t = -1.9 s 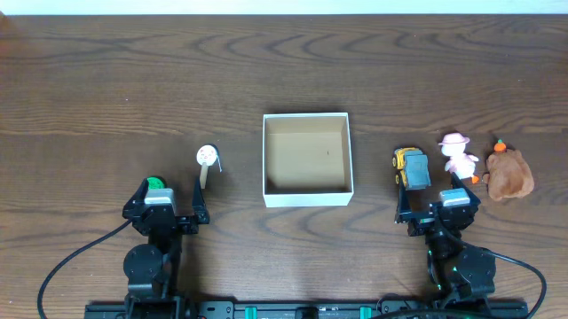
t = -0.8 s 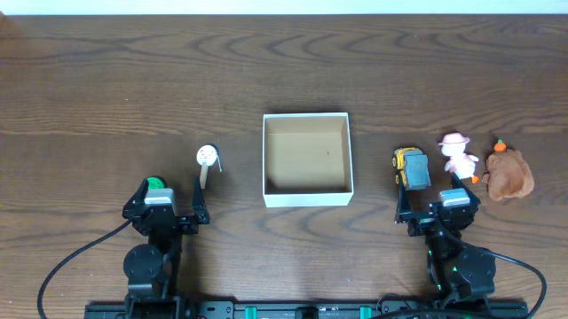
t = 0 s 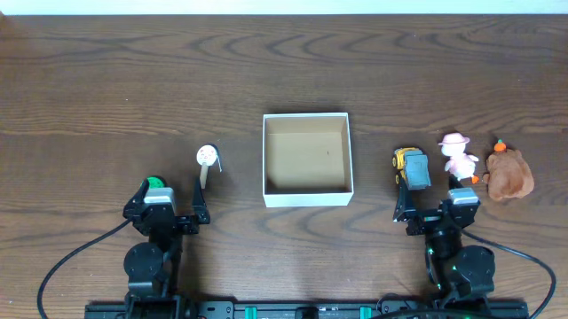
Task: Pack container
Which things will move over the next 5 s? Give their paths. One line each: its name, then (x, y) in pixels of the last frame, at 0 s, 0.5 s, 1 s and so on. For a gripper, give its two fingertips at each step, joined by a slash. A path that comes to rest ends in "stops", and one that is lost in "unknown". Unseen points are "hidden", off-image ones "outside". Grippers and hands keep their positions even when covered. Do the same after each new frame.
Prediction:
yellow and grey toy truck: (412, 168) (412, 168) (412, 168) (412, 168) (412, 168) (415, 168) (415, 164) (401, 147) (343, 147) (329, 146) (332, 148)
robot's right gripper: (402, 179)/(448, 177) (405, 157)/(453, 157) (411, 128)/(462, 132) (405, 152)/(449, 151) (398, 164)/(438, 163) (407, 164)/(429, 163) (408, 164)/(427, 163) (387, 122)/(408, 121) (317, 126)/(339, 126) (324, 136)/(343, 137) (323, 134)/(349, 135)

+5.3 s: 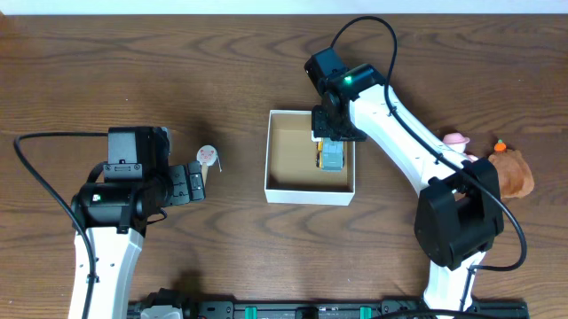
pink toy duck with hat: (459, 159) (459, 159) (459, 159) (457, 160) (455, 161) (454, 161) (402, 127) (351, 143) (315, 170) (318, 179) (319, 180)
robot's right gripper: (321, 134)/(349, 134) (357, 86)/(398, 88) (435, 125)/(481, 127) (435, 156)/(472, 157) (453, 157)/(453, 157) (452, 158)/(452, 158) (409, 115)/(409, 115) (325, 143)/(325, 143) (314, 168)/(315, 166) (305, 173)/(318, 151) (410, 92)/(464, 87)

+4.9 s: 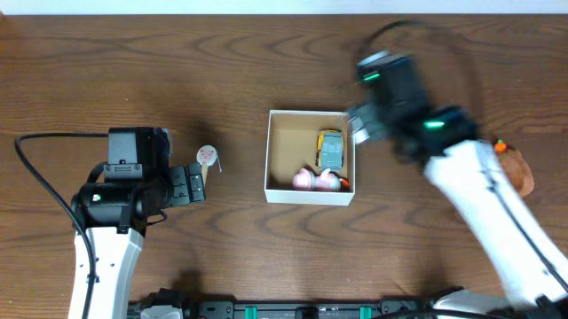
brown plush with small orange: (509, 172) (509, 172) (509, 172) (499, 169) (470, 162) (364, 139) (295, 132) (296, 138) (297, 140) stops
robot's right gripper: (365, 108)/(411, 93) (503, 129)/(555, 140) (492, 161)/(538, 174) (507, 169)/(517, 172) (478, 141)/(480, 142) (347, 96)/(349, 95) (298, 133)/(300, 131) (289, 148)/(304, 128) (284, 127)/(307, 98) (299, 110)/(299, 110) (282, 143)/(282, 143)

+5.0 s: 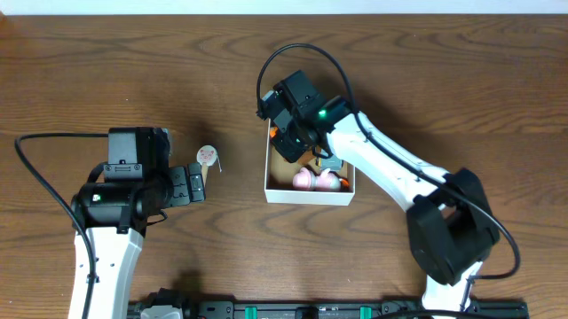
small rattle drum with wooden handle: (207, 164) (207, 164) (207, 164) (207, 164) (207, 164) (205, 164) (204, 164) (204, 164) (204, 165) (209, 141) hidden
robot's left gripper: (151, 187)/(198, 180) (151, 187)/(198, 180) (151, 187)/(198, 180) (160, 172)/(207, 168) (179, 169)/(220, 166) (185, 180)/(224, 177) (191, 179)/(217, 177) (198, 178)/(210, 178) (202, 178)/(206, 178) (240, 125)/(244, 126) (294, 150)/(303, 157)
robot's right gripper: (282, 142)/(282, 142) (280, 149)/(280, 149) (274, 114)/(287, 103) (409, 88)/(459, 92) (414, 122)/(459, 130) stops

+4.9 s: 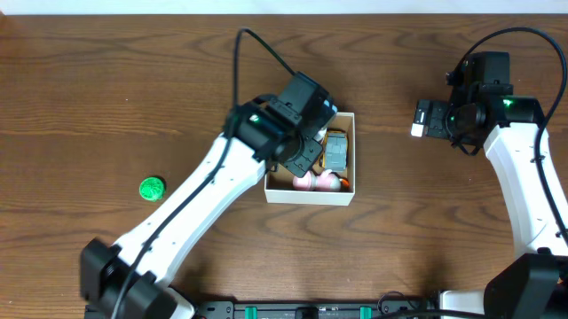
robot's left gripper: (297, 150)/(301, 153) (278, 142)/(305, 163) (141, 130)/(186, 120) (86, 173)/(128, 142) (121, 201)/(157, 176) (133, 207)/(168, 185) (139, 205)/(166, 189) (144, 203)/(162, 192) (143, 200)/(160, 189) (208, 121)/(231, 120) (273, 138)/(294, 144)

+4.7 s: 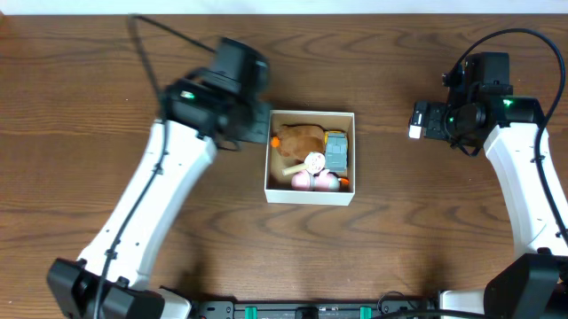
robot's left gripper: (249, 123)/(272, 127) (275, 142)/(295, 149) (266, 140)/(299, 151) (172, 95)/(221, 91) (140, 101)/(190, 92) (119, 160)/(173, 147) (113, 211)/(166, 196) stops
robot's right gripper: (410, 123)/(455, 131) (410, 123)/(455, 131) (410, 123)/(454, 131) (392, 89)/(438, 89) (393, 86)/(439, 86) (402, 126)/(455, 126) (424, 178)/(478, 184) (425, 192)/(478, 199) (425, 210)/(478, 216) (427, 187)/(480, 190) (412, 177)/(461, 177)

